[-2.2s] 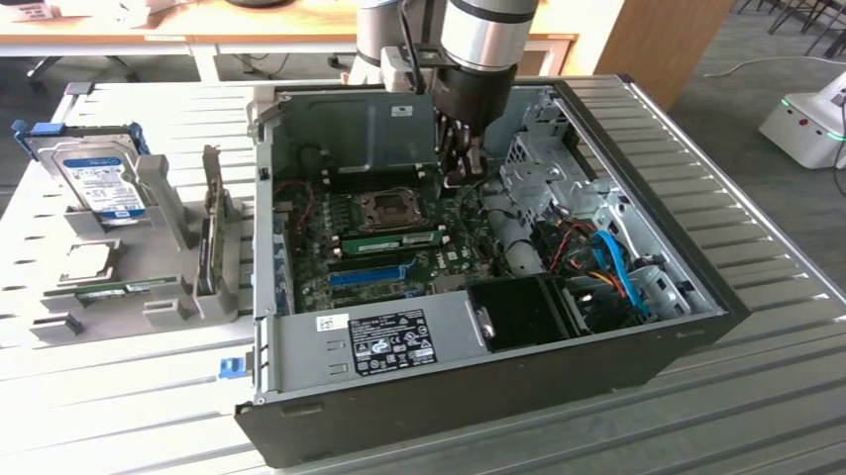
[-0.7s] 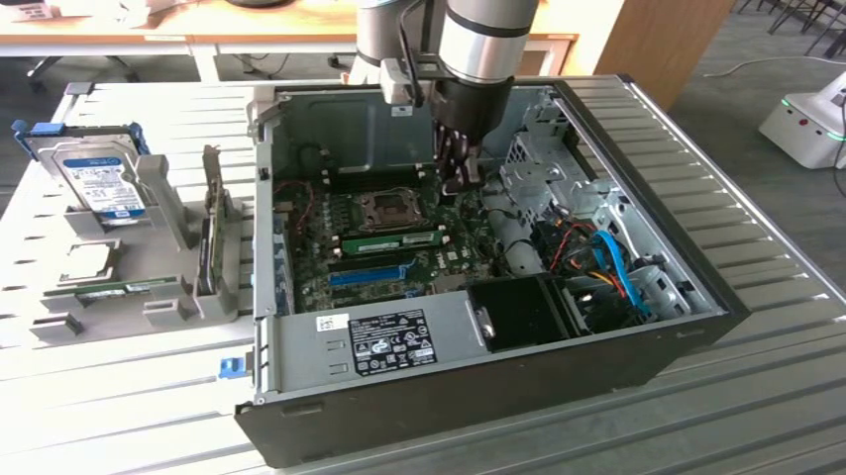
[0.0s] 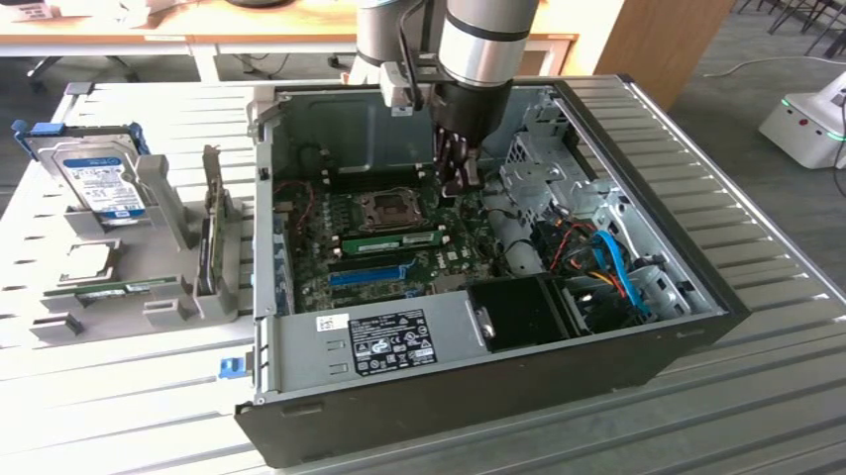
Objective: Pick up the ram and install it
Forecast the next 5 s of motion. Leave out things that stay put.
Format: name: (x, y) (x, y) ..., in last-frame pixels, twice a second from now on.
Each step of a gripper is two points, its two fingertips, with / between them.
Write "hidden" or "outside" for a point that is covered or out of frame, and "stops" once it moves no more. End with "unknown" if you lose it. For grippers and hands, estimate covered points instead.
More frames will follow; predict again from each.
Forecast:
robot gripper: (457, 195)/(455, 189) (457, 196)/(455, 190) (457, 198)/(454, 191) (456, 199)/(453, 193) (455, 202)/(453, 196) (455, 205)/(452, 198) (454, 207)/(451, 201) (453, 210)/(451, 203) (452, 213)/(450, 206) stops

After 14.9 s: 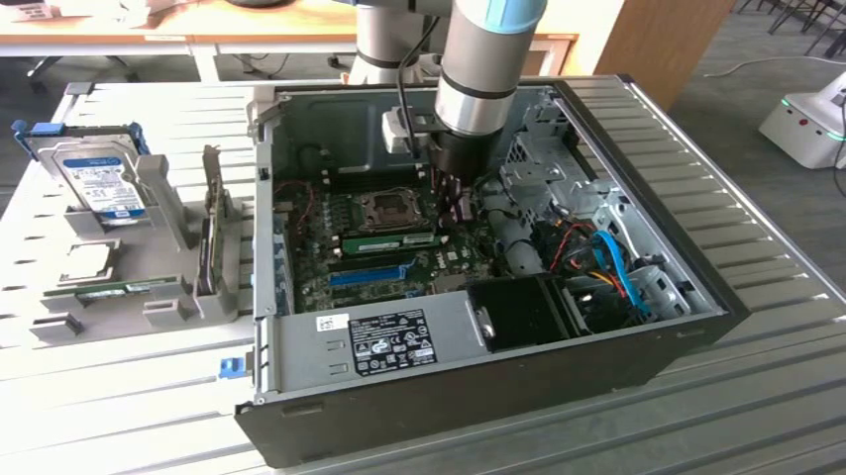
robot gripper: (452, 227)/(449, 220) (452, 228)/(449, 221) (452, 228)/(449, 221) (453, 224)/(450, 218) (454, 220)/(452, 213) (455, 215)/(453, 209) (457, 211)/(454, 204) (457, 208)/(455, 202) (457, 208)/(455, 202) (455, 209)/(453, 202) (449, 210)/(447, 203)

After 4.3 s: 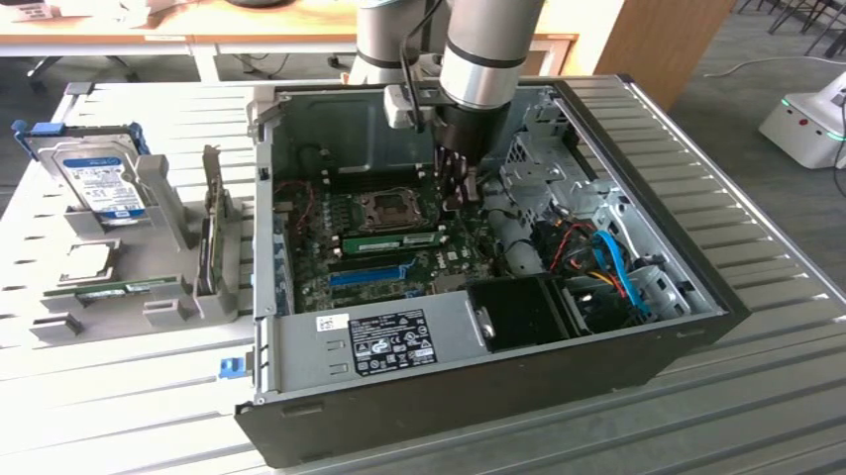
robot gripper: (457, 208)/(455, 202) (452, 209)/(449, 203) (446, 210)/(444, 203) (440, 211)/(438, 204) (430, 212)/(429, 205) (418, 213)/(417, 207) (406, 215)/(404, 208) (395, 217)/(395, 210) (387, 218)/(387, 211) stops

